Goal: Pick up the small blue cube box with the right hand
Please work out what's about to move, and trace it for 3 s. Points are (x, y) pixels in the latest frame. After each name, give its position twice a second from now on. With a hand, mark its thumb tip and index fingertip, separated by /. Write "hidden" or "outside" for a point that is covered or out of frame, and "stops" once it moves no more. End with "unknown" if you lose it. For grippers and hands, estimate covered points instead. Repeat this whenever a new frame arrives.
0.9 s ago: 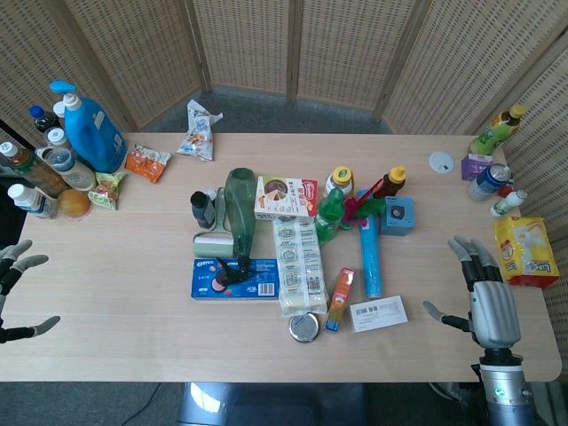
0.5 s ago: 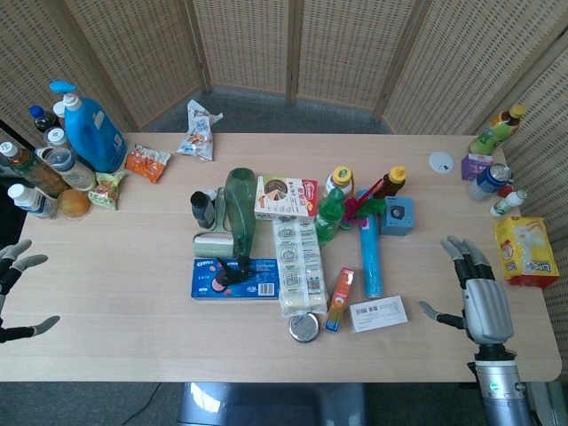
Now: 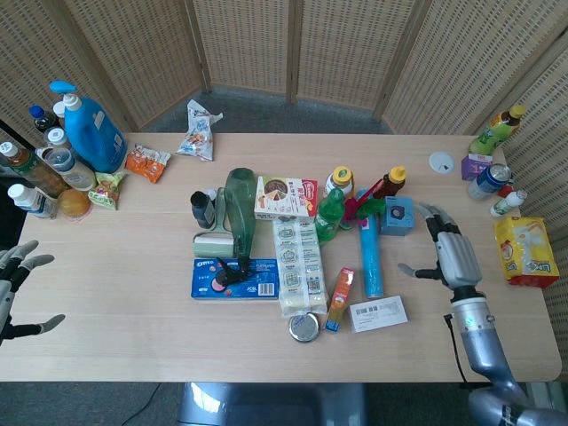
small blue cube box: (397, 216) (397, 216) (397, 216) (396, 216) (396, 220) (411, 218) (429, 221)
right robot hand: (399, 265)/(418, 207) (392, 243)/(406, 192) (390, 239)/(401, 189) (387, 236)/(399, 189) (385, 233)/(397, 199) (403, 234)/(414, 196) (424, 242)/(435, 197)

